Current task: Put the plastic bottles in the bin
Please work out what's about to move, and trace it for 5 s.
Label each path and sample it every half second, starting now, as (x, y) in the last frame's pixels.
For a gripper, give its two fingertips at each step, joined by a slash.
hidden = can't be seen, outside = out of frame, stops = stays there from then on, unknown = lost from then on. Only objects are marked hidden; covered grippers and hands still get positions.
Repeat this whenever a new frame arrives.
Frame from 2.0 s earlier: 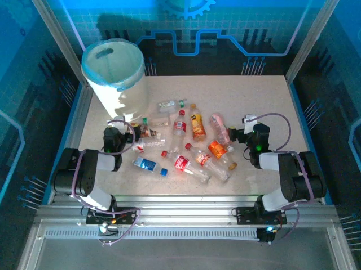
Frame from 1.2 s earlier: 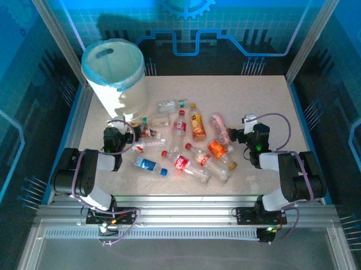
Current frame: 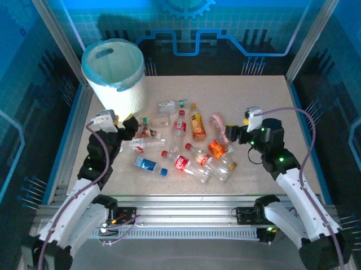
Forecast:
clear cola bottle with red label: (187, 167) (186, 167) (186, 167) (185, 167) (183, 162) (185, 157) (184, 146) (176, 128) (162, 88) (132, 47) (112, 47)
robot's left gripper: (118, 116)/(132, 115) (149, 127)/(163, 134) (144, 131)/(160, 138) (142, 131)/(160, 138) (140, 129)/(158, 135) (157, 130)/(168, 131) (163, 127)/(169, 125) (165, 122)/(166, 122) (128, 59)/(131, 58) (93, 24)/(97, 23) (72, 26)/(76, 24)
robot's right gripper: (228, 124)/(243, 121) (190, 166)/(201, 155) (189, 176)/(198, 164) (186, 176)/(194, 165) (186, 170)/(192, 161) (189, 160)/(195, 153) (190, 160)/(196, 152) (187, 161)/(198, 147) (176, 134)/(195, 117) (156, 114)/(175, 97) (139, 132)/(156, 113)

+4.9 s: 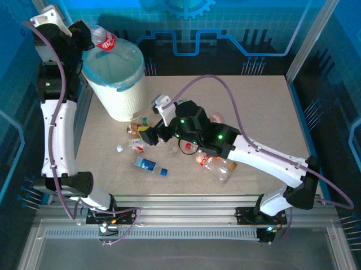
clear cola bottle with red label: (112, 46) (112, 54) (123, 70) (124, 82) hidden hidden hidden hidden hidden hidden hidden
clear bottle with orange-red label: (209, 163) (209, 163) (209, 163) (209, 163) (209, 163) (208, 164) (207, 164) (206, 165) (205, 160) (203, 151) (200, 147)
robot's left gripper: (76, 25)/(80, 24) (78, 31)/(82, 30) (107, 50)/(111, 49) (113, 63)/(122, 61) (113, 52)/(124, 50) (151, 80)/(163, 85) (183, 139)/(192, 145) (176, 145)/(187, 150) (170, 140)/(182, 145) (169, 128)/(181, 132) (174, 124)/(183, 123)
robot's right gripper: (142, 128)/(159, 109) (136, 150)/(151, 130) (150, 159)/(165, 140) (160, 160)/(175, 141) (170, 154)/(187, 136) (213, 153)/(230, 145) (212, 175)/(227, 168) (206, 177)/(219, 168) (207, 173)/(216, 167) (209, 164)/(217, 159) (204, 161)/(211, 156)

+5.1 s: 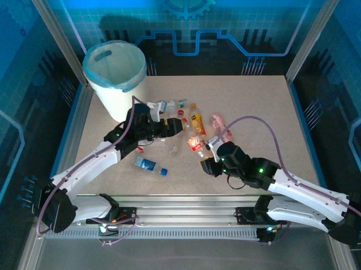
clear bottle with orange-red label: (199, 147) (195, 148) (193, 149) (184, 128) (157, 82) (125, 57) (113, 60) (119, 68) (122, 73) hidden hidden
robot's left gripper: (175, 126)/(183, 124) (178, 127)/(184, 126) (178, 127)/(182, 126) (169, 111)/(173, 110) (136, 56)/(142, 56) (97, 38)/(105, 37) (84, 42)/(92, 39) (103, 53)/(109, 51) (106, 61)/(122, 56) (117, 58)/(136, 57) (165, 119)/(179, 124)
robot's right gripper: (203, 161)/(210, 156) (199, 162)/(205, 157) (196, 163)/(205, 157) (186, 150)/(204, 138) (154, 107)/(175, 93) (141, 109)/(160, 94) (142, 129)/(159, 114) (147, 131)/(165, 116) (149, 131)/(167, 116) (188, 129)/(207, 118) (199, 142)/(216, 137)

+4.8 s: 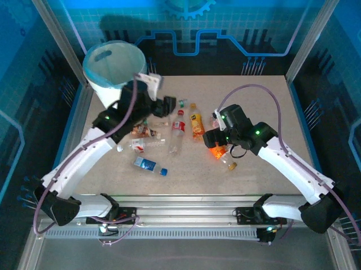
clear bottle with red barcode label: (177, 133) (177, 133) (178, 134) (179, 134) (179, 130) (179, 132) (179, 136) (168, 112) (151, 84) (120, 52) (118, 69)
robot's left gripper: (157, 94)/(173, 98) (152, 133)/(167, 136) (134, 132)/(151, 133) (133, 134)/(150, 136) (134, 130)/(152, 131) (147, 110)/(163, 113) (160, 108)/(167, 109) (159, 104)/(160, 104) (126, 56)/(130, 55) (88, 24)/(94, 22) (102, 48)/(107, 47)
robot's right gripper: (208, 137)/(226, 131) (182, 152)/(198, 146) (168, 139)/(185, 135) (172, 142)/(185, 139) (180, 145)/(190, 143) (177, 152)/(186, 145) (181, 152)/(189, 144) (175, 154)/(191, 138) (160, 122)/(181, 106) (140, 96)/(162, 83) (131, 112)/(151, 101)

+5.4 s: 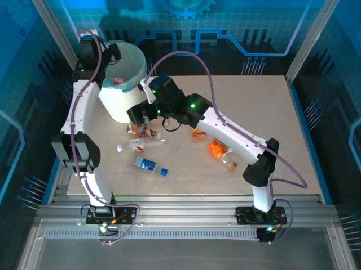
clear water bottle with white cap: (143, 145) (143, 145) (143, 145) (143, 145) (143, 145) (142, 146) (147, 145) (162, 138) (177, 130) (187, 128) (190, 127)
robot's left gripper: (96, 54)/(112, 49) (97, 51)/(114, 46) (109, 64)/(127, 62) (110, 111)/(127, 110) (97, 133)/(115, 129) (96, 135)/(114, 131) (96, 135)/(114, 131) (102, 118)/(119, 115) (129, 100)/(140, 97) (162, 104)/(171, 103) (167, 107)/(174, 106)
robot's right gripper: (132, 112)/(152, 101) (135, 114)/(154, 102) (152, 124)/(170, 112) (151, 147)/(160, 130) (148, 153)/(152, 136) (153, 156)/(157, 140) (159, 155)/(161, 145) (166, 147)/(169, 136) (186, 144)/(191, 134) (196, 144)/(202, 135) (196, 143)/(203, 134)

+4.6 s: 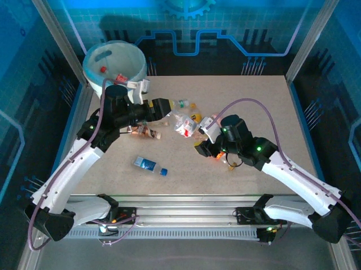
clear water bottle with white cap: (189, 128) (190, 127) (188, 123) (176, 96) (145, 62) (117, 52) (114, 64) (118, 75) (120, 79) stops
robot's left gripper: (163, 105)/(172, 104) (168, 107)/(174, 106) (169, 106)/(173, 106) (152, 80)/(157, 80) (119, 41)/(125, 39) (85, 35)/(92, 32) (91, 48)/(97, 46) (115, 69)/(120, 68) (120, 77)/(125, 76) (113, 65)/(127, 63) (99, 50)/(117, 49)
robot's right gripper: (196, 144)/(203, 135) (196, 142)/(203, 134) (194, 145)/(206, 131) (191, 139)/(206, 123) (171, 111)/(188, 98) (139, 100)/(157, 88) (132, 111)/(150, 99) (136, 116)/(153, 104) (137, 117)/(155, 106) (139, 114)/(156, 102) (160, 112)/(179, 100)

